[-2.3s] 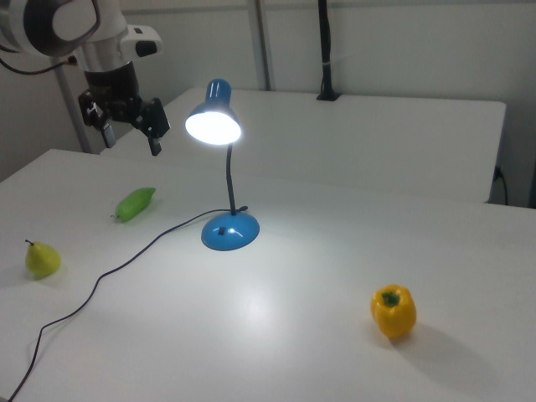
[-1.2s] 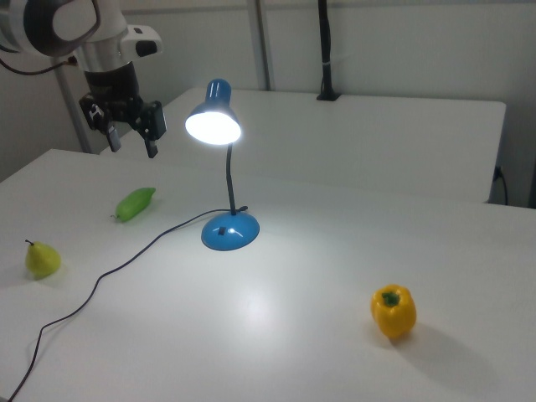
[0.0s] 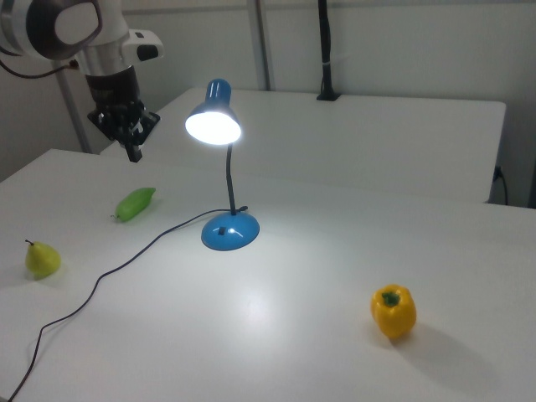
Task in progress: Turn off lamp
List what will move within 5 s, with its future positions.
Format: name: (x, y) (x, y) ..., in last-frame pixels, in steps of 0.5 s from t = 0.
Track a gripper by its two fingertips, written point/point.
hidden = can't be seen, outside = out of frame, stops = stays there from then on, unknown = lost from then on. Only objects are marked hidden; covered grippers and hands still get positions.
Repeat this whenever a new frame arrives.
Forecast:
gripper: (147, 162)/(146, 162) (144, 165)/(144, 165) (135, 180)/(135, 180) (137, 202)/(137, 202) (157, 210)/(157, 210) (188, 212)/(188, 212) (209, 210)/(209, 209) (224, 214)/(224, 214) (232, 221)/(231, 221) (235, 227)/(235, 227) (236, 229)/(235, 229)

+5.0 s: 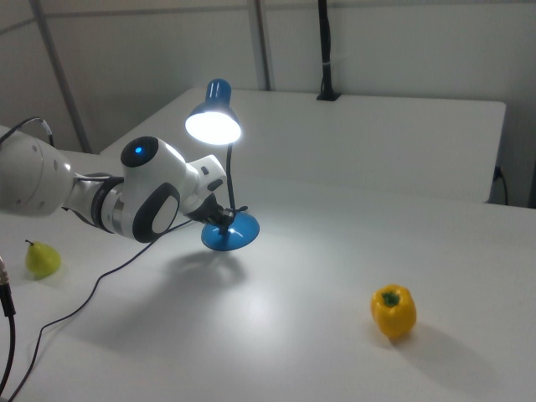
gripper: (235, 229)/(235, 229) (236, 229)/(236, 229) (235, 231)/(235, 231) (235, 231)/(234, 231) (232, 229)/(232, 229) (232, 230)/(231, 230) (231, 232)/(231, 232) (221, 238)/(221, 238) (197, 238)/(178, 233) (171, 213)/(134, 203) (144, 185)/(111, 171)

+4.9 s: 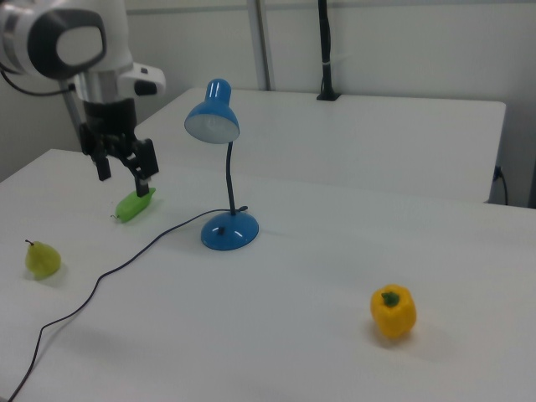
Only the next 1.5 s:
gripper: (151, 194)/(117, 180) (122, 166)/(92, 152) (135, 164)/(97, 156) (162, 165)/(123, 162)

